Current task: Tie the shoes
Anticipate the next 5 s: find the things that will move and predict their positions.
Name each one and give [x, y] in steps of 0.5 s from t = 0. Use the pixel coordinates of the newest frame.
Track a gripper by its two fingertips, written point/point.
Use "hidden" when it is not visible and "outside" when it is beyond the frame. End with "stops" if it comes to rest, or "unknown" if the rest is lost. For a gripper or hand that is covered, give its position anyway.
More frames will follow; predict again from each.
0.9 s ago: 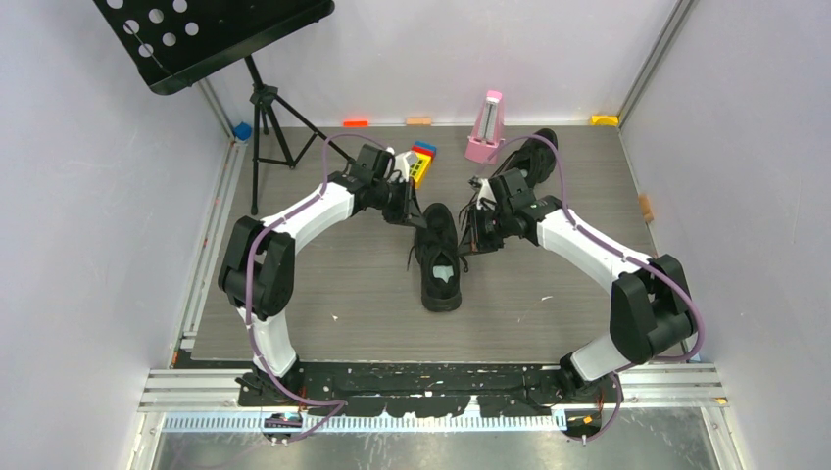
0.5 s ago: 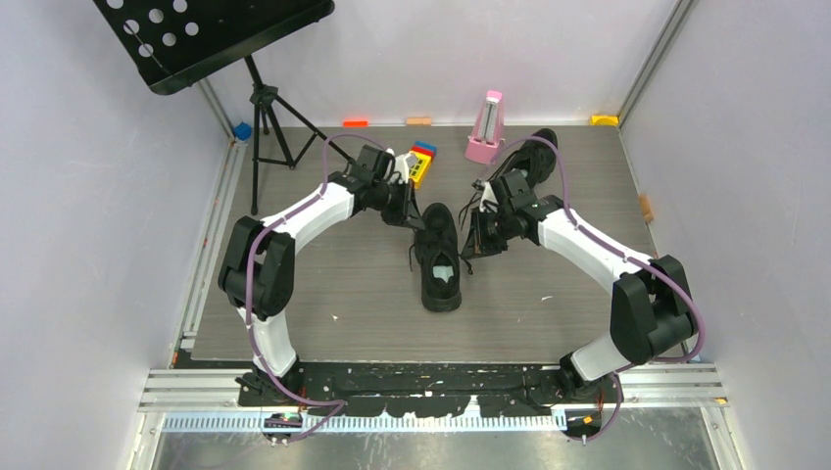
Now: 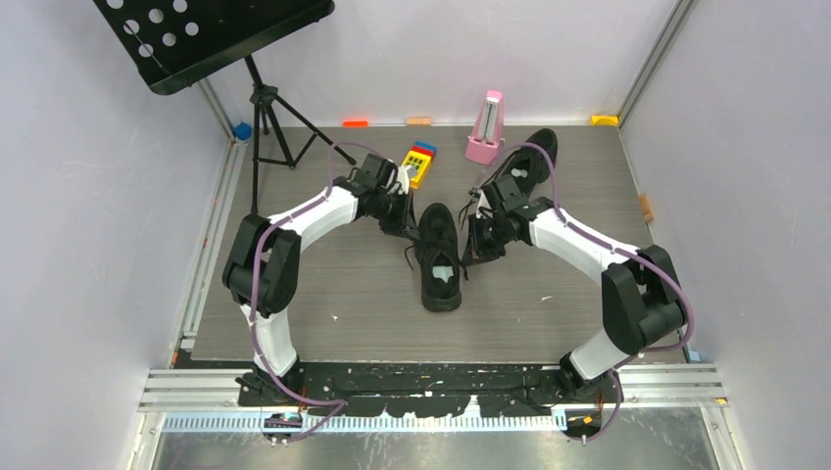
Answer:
robot's left gripper: [417, 238]/[418, 238] [415, 257]/[416, 256] [415, 244]/[416, 244] [415, 241]/[415, 241] [414, 241]/[415, 241] [411, 245]/[412, 245] [410, 253]/[411, 254] [406, 249]/[407, 250] [404, 245]/[405, 246] [405, 245]/[406, 246] [390, 233]/[408, 239]
robot's right gripper: [464, 264]/[464, 264] [468, 285]/[468, 285] [451, 231]/[466, 238] [442, 228]/[455, 240] [446, 236]/[446, 236] [459, 242]/[459, 242] [458, 245]/[458, 245] [470, 243]/[470, 243] [471, 244]/[471, 244] [472, 244]/[472, 244] [451, 234]/[481, 236]

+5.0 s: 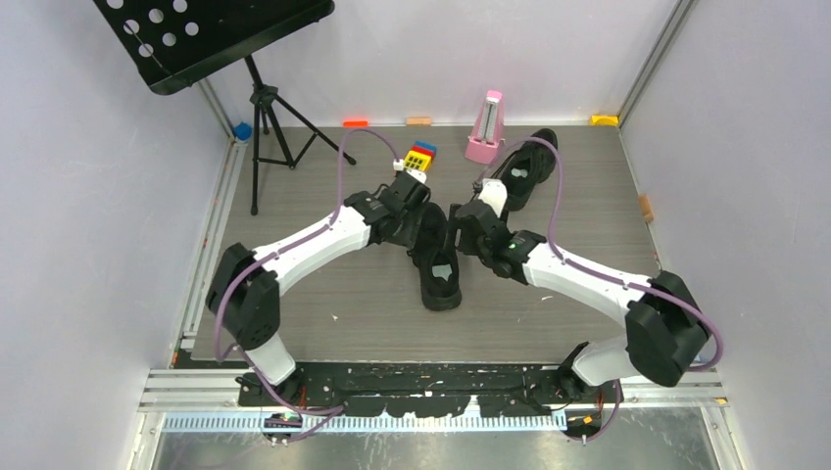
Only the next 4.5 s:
black lace-up shoe: [436, 257] [436, 257] [433, 254] [409, 228] [391, 200] stops
robot's left gripper: [389, 233]/[408, 238] [395, 257]/[423, 265] [412, 266]/[434, 272] [389, 237]/[391, 237] [366, 202]/[388, 203] [301, 207]/[338, 199] [287, 223]/[323, 220] [282, 212]/[318, 210] [288, 234]/[321, 233] [290, 228]/[325, 227]
robot's right gripper: [451, 234]/[481, 236] [471, 237]/[503, 242] [479, 253]/[510, 258] [482, 255]/[511, 261] [488, 250]/[520, 257] [535, 206]/[572, 220] [550, 213]/[584, 222] [544, 231]/[578, 240] [547, 221]/[580, 231] [547, 221]/[580, 231]

